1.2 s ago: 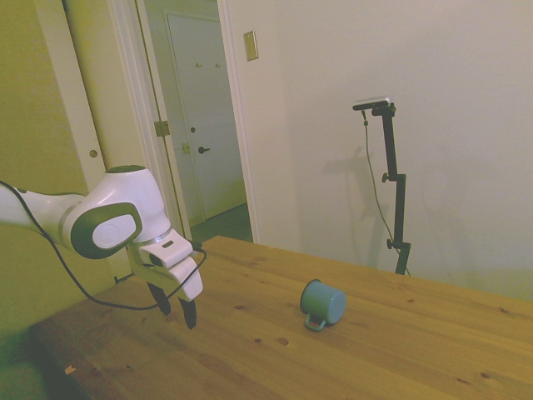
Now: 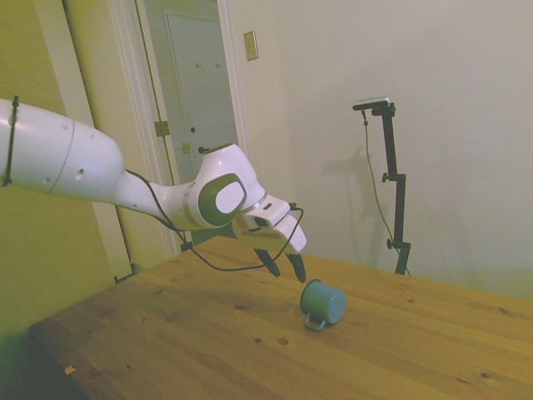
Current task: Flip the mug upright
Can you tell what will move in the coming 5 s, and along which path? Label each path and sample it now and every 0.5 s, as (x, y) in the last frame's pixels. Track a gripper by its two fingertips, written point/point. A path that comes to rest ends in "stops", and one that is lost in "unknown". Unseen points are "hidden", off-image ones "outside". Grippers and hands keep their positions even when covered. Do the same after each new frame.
blue enamel mug: (322, 304) (322, 304) (322, 304) (322, 304) (326, 306) (329, 309) (333, 308) (332, 295) (318, 275) (304, 272) (296, 281)
gripper: (299, 280)/(276, 274) (313, 276)/(293, 277) (323, 283)/(308, 289) (330, 285)/(318, 295) (333, 285)/(322, 295) (333, 289)/(325, 297) (335, 297)/(332, 300) (333, 292)/(333, 292) (319, 264)/(319, 264) (298, 280)/(298, 280) (289, 292)/(289, 292)

